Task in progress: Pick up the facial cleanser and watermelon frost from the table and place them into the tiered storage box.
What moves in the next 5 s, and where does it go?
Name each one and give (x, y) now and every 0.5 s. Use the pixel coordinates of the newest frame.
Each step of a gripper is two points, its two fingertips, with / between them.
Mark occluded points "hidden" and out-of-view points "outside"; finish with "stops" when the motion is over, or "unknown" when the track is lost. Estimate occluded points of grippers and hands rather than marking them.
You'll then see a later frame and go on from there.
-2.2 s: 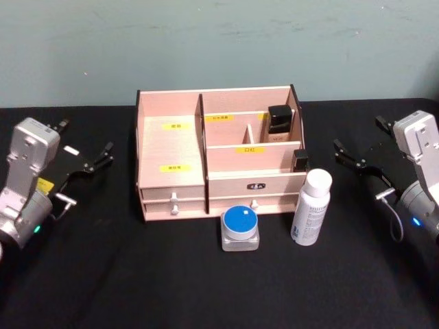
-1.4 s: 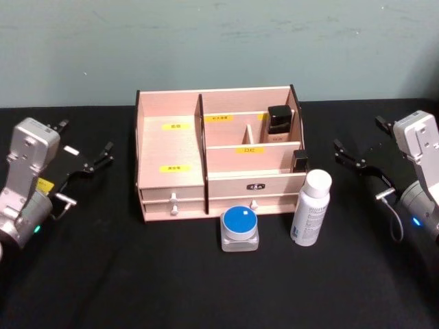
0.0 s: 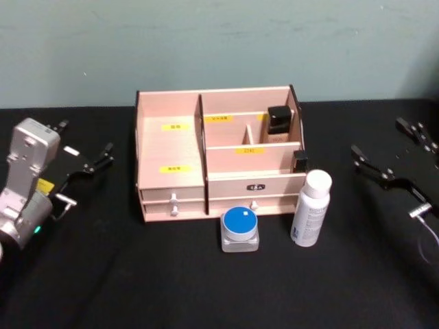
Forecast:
white bottle: (311, 208) (311, 208) (311, 208) (311, 208) (311, 208) (311, 208) (311, 208) (311, 208) (312, 207) (312, 202) (293, 165)
robot's right gripper: (357, 150)/(401, 124) (352, 171)/(396, 138) (337, 208)/(374, 173) (325, 218)/(359, 186) (309, 213)/(342, 183) (302, 209)/(333, 180) (296, 209)/(327, 181) (295, 208)/(325, 182) (300, 203)/(319, 186) (300, 199)/(319, 183) (285, 161)/(306, 142)

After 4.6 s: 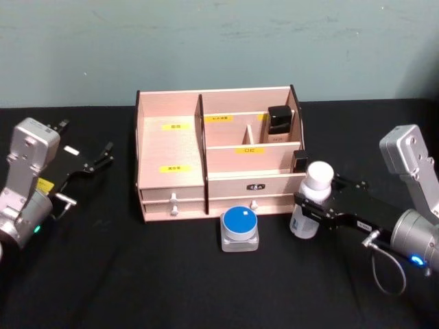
white bottle: (311, 200) (289, 156) (260, 123) (238, 108) (232, 105) (232, 108) (230, 121) (230, 127) stops
robot's right gripper: (299, 195)/(319, 179) (279, 151)/(300, 132) (242, 116)/(264, 97) (221, 104)/(241, 86) (218, 97)/(239, 81) (219, 104)/(239, 88) (218, 118)/(238, 103) (219, 125)/(238, 109) (217, 127)/(241, 108) (216, 123)/(248, 97) (227, 126)/(262, 96)

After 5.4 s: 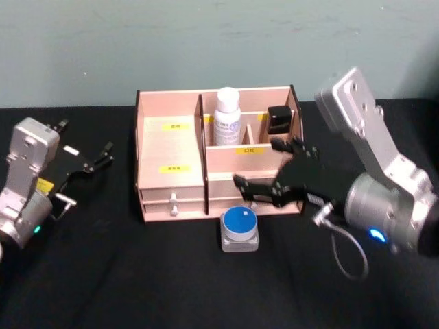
robot's right gripper: (240, 181)/(276, 147) (255, 239)/(290, 204) (249, 250)/(282, 218) (238, 251)/(269, 219) (232, 244)/(263, 213) (227, 243)/(258, 212) (225, 239)/(256, 208) (223, 239)/(254, 209) (225, 238)/(252, 210) (227, 235)/(250, 213) (227, 233)/(249, 211)

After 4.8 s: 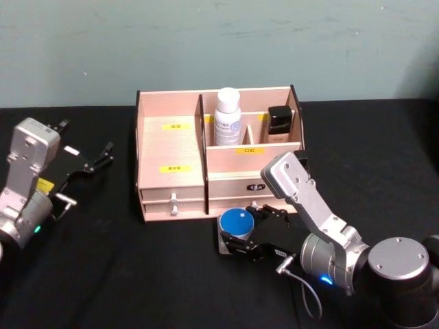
clear jar with blue lid: (237, 232) (224, 220) (198, 200) (176, 177) (176, 162) stops
robot's right gripper: (227, 235)/(250, 213) (220, 226)/(243, 203) (187, 203)/(212, 177) (166, 180)/(191, 156) (167, 164)/(192, 142) (166, 160)/(191, 139) (167, 161)/(192, 140) (165, 164)/(195, 138) (166, 152)/(202, 123) (179, 135)/(219, 103) (255, 107)/(304, 79)

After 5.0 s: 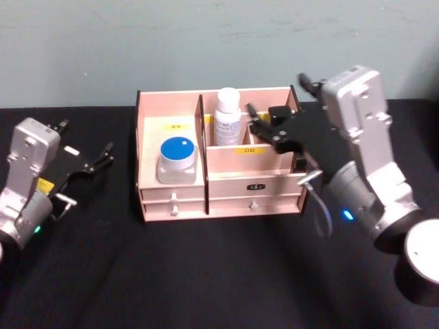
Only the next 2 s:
robot's right gripper: (255, 107)/(304, 79) (322, 106)/(373, 87) (321, 140)/(367, 122) (320, 145)/(365, 127) (320, 143)/(365, 126)

